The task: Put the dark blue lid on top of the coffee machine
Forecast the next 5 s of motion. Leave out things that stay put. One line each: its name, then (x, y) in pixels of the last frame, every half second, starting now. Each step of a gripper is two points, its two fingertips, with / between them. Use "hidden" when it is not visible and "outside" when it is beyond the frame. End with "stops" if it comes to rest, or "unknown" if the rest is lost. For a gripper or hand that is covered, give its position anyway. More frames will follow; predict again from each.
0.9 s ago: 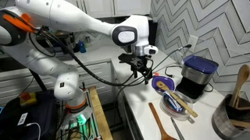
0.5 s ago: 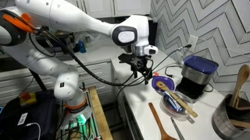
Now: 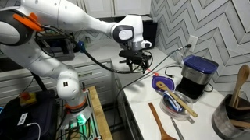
dark blue plastic lid: (163, 84) (163, 84) (163, 84) (163, 84) (163, 84) (163, 84) (162, 84) (162, 84) (164, 81) (167, 73) (172, 62)
gripper: (144, 73)/(132, 71) (151, 75)/(139, 75) (153, 77)/(143, 77) (157, 82)/(147, 82) (155, 83)/(149, 83) (153, 82)/(150, 82) (154, 82)/(149, 82) (152, 83)/(151, 83) (154, 81)/(153, 82) (155, 75)/(154, 75) (163, 68)/(162, 68)

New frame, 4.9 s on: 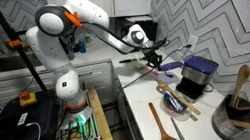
dark blue plastic lid: (170, 66) (176, 49) (183, 36) (195, 44) (204, 50) (196, 50) (201, 50) (205, 53) (198, 56) (198, 58) (201, 59)
gripper: (161, 70)/(160, 71) (169, 55)/(168, 56) (172, 45)/(171, 46) (180, 41)/(179, 41) (188, 51)/(186, 51) (180, 46)/(179, 46) (186, 45)/(184, 45) (191, 50)/(190, 50) (182, 52)/(180, 52) (184, 54)/(182, 54) (187, 54)/(186, 54)

